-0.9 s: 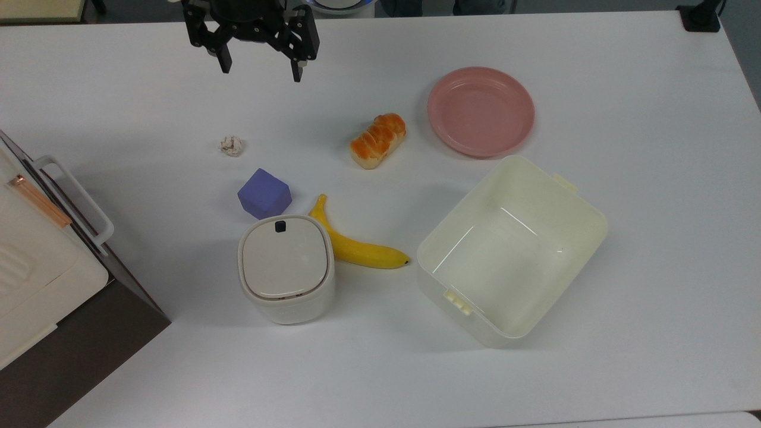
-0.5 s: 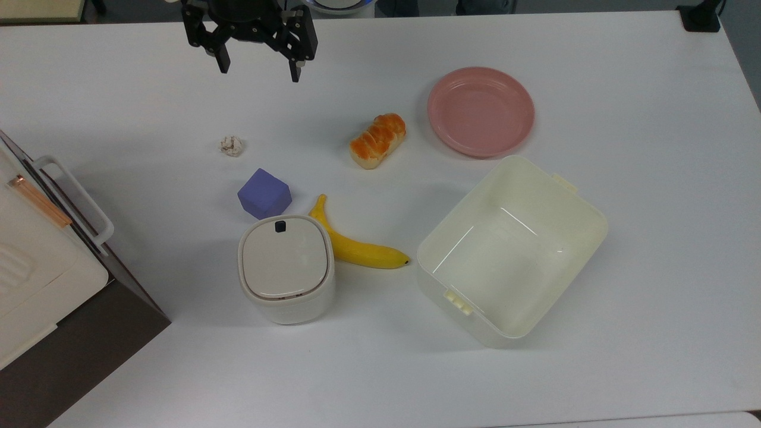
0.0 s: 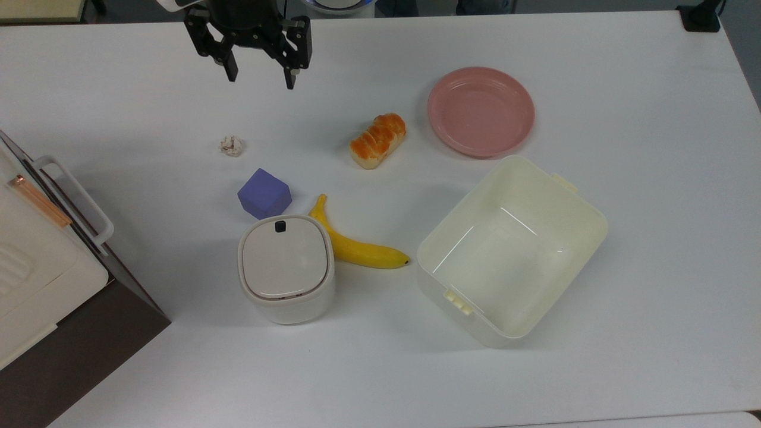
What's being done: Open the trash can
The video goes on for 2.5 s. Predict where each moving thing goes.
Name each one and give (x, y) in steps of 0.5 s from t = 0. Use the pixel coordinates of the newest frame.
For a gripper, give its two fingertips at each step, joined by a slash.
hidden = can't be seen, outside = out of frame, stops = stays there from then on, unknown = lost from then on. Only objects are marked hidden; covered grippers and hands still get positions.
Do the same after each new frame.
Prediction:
gripper: (236, 78)/(290, 85) (250, 92)/(278, 95) (264, 150)/(268, 150) (296, 223)/(296, 223) (296, 234)/(297, 234) (262, 144)/(280, 145)

